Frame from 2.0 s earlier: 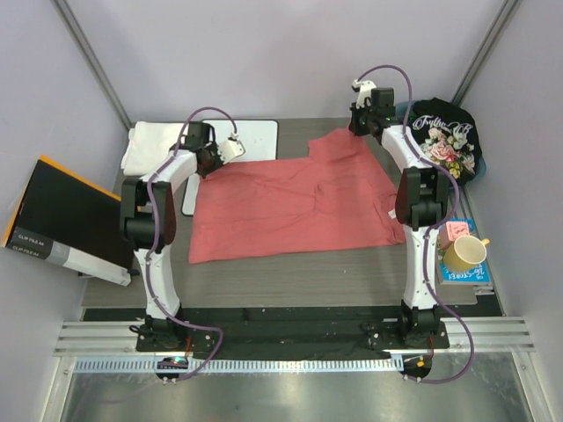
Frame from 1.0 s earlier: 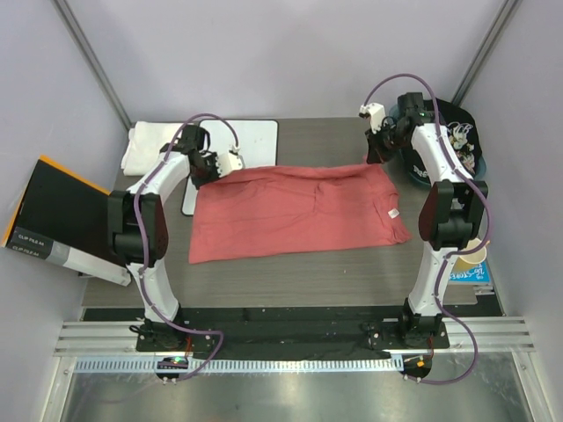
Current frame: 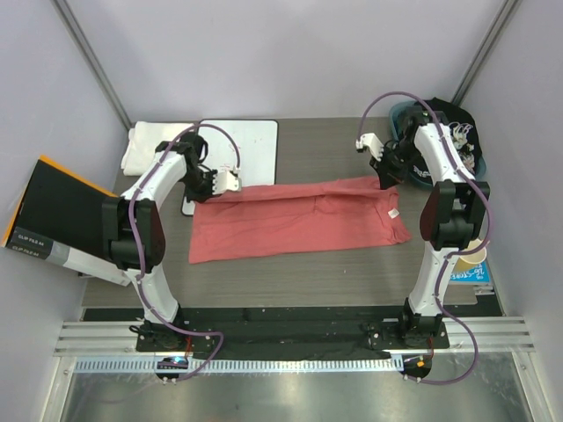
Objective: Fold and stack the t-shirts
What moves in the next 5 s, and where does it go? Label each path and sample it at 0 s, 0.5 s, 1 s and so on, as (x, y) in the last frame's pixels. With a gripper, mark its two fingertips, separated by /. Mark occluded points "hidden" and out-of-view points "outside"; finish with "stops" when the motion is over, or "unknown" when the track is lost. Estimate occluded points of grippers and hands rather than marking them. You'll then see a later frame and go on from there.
robot's left gripper: (203, 202)/(203, 202) (202, 209)/(202, 209) (202, 219)/(202, 220) (202, 202)/(200, 218) (213, 205)/(213, 205) (216, 205)/(216, 205) (216, 206)/(216, 206) (218, 207)/(218, 207) (220, 206)/(220, 206) stops
robot's right gripper: (382, 188)/(382, 188) (383, 205)/(383, 205) (381, 221)/(381, 221) (377, 223)/(378, 211) (348, 204)/(349, 199) (337, 206)/(338, 201) (337, 205)/(339, 198) (339, 204)/(339, 204) (340, 210)/(340, 210) (338, 245)/(336, 238) (346, 216)/(347, 205)

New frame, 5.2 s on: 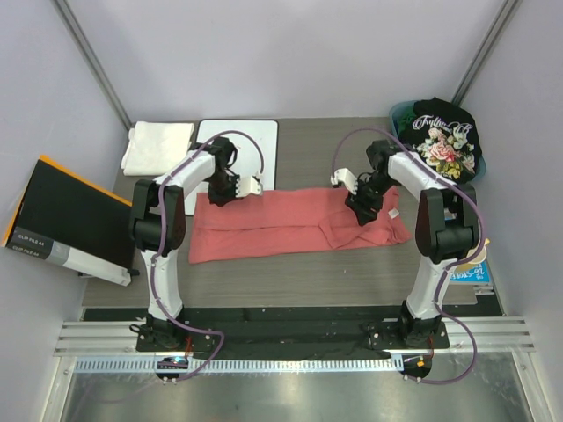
robot's right gripper: (359, 224)/(361, 213) (361, 227)/(361, 227) (355, 248)/(355, 248) (343, 238)/(342, 230) (336, 243)/(335, 234) (333, 246)/(333, 236) (331, 241)/(331, 241) (325, 240)/(325, 240) (331, 221)/(331, 220) (355, 194)/(355, 194) (357, 175)/(357, 175)

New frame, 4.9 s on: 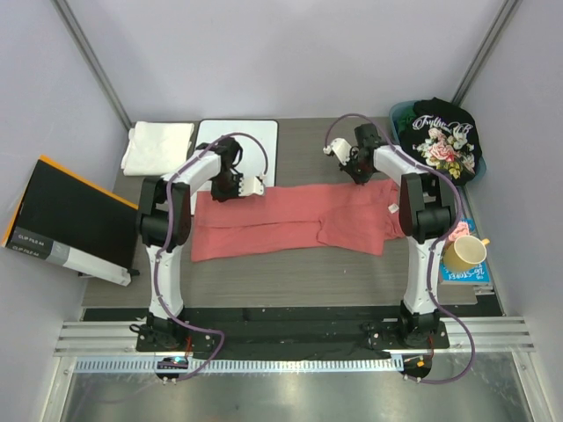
red t-shirt: (300, 219) (300, 216) (300, 215) (300, 213) (301, 207) (301, 200) stops
robot's left gripper: (222, 202)/(222, 202) (222, 201)/(222, 201) (222, 201)/(222, 201) (223, 201)/(223, 201) (226, 205)/(226, 205) (258, 237)/(258, 237) (253, 193)/(251, 209) (217, 177)/(227, 198) (208, 183)/(220, 208) (220, 209)/(218, 238) (239, 217)/(227, 243)
robot's right gripper: (358, 182)/(358, 182) (351, 155)/(351, 155) (353, 182)/(353, 182) (363, 208)/(363, 208) (354, 166)/(354, 166) (336, 140)/(337, 139) (339, 159)/(353, 140) (336, 236)/(329, 212) (323, 280)/(306, 260) (302, 271)/(289, 252) (300, 272)/(287, 252)

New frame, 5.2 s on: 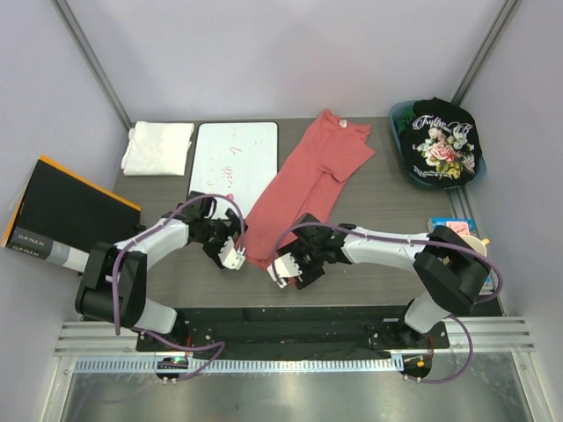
red t-shirt: (302, 196) (302, 196) (302, 196) (302, 196) (302, 196) (302, 196) (304, 194) (308, 191) (312, 189) (315, 190) (317, 190)
robot's left gripper: (244, 224)/(230, 249) (247, 231)/(233, 254) (241, 235)/(232, 251) (237, 242)/(230, 253) (236, 251)/(236, 251) (244, 236)/(233, 251) (238, 248)/(236, 249) (241, 249)/(241, 249) (250, 248)/(250, 248) (256, 263)/(256, 263) (278, 231)/(278, 231)
robot's right gripper: (303, 275)/(291, 255) (305, 278)/(295, 260) (299, 282)/(290, 265) (291, 278)/(289, 273) (291, 276)/(289, 272) (291, 274)/(289, 271) (290, 271)/(289, 269) (294, 262)/(294, 261) (311, 258)/(311, 256) (329, 270)/(329, 268) (334, 248)/(334, 247)

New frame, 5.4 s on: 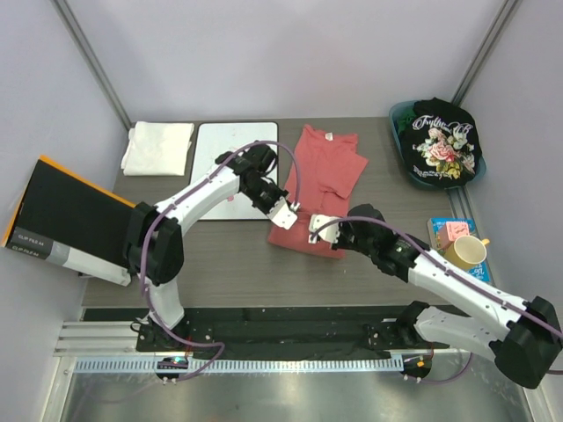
red t-shirt: (319, 191) (318, 189) (318, 187) (318, 187) (318, 187) (318, 187) (315, 189) (309, 203) (307, 223) (307, 232) (308, 227)
robot's left gripper: (284, 211)/(284, 211) (287, 192)/(287, 192) (297, 169)/(288, 189) (288, 171)/(280, 194) (286, 224)/(272, 244) (292, 213)/(280, 232) (284, 228)/(282, 231) (274, 237)/(273, 239) (263, 264)/(263, 264) (278, 236)/(278, 237) (281, 214)/(281, 214)
robot's right gripper: (342, 226)/(343, 225) (346, 203)/(347, 202) (341, 193)/(352, 170) (343, 199)/(356, 174) (331, 253)/(332, 225) (334, 254)/(335, 232) (335, 242)/(335, 240) (334, 239)/(334, 239) (335, 263)/(335, 262) (342, 243)/(342, 242) (343, 216)/(343, 215)

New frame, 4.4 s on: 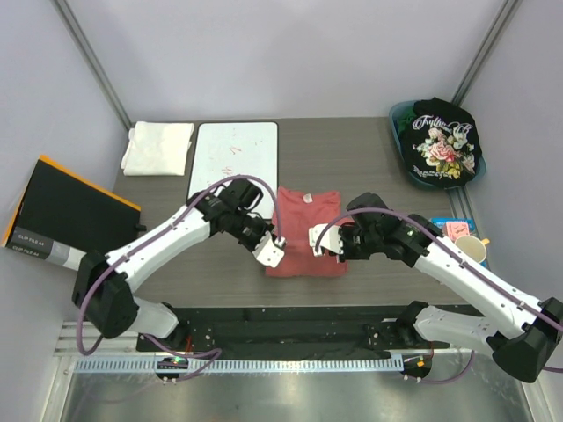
red t-shirt: (307, 233) (308, 228) (309, 225) (309, 225) (309, 225) (309, 225) (309, 225) (310, 225) (317, 228) (317, 216) (279, 198)
robot's left gripper: (275, 245)/(274, 245) (281, 217)/(281, 218) (281, 169)/(278, 193) (277, 142)/(279, 166) (253, 225)/(266, 229) (259, 228)/(277, 226) (264, 223)/(286, 222) (278, 223)/(299, 221) (293, 227)/(293, 227) (297, 207)/(297, 207) (260, 187)/(260, 187)
robot's right gripper: (341, 248)/(340, 247) (344, 221)/(344, 220) (342, 201)/(351, 177) (349, 196)/(365, 172) (350, 219)/(370, 197) (350, 226)/(373, 211) (352, 228)/(375, 215) (352, 231)/(375, 221) (355, 231)/(379, 221) (359, 224)/(383, 213) (367, 203)/(392, 192)

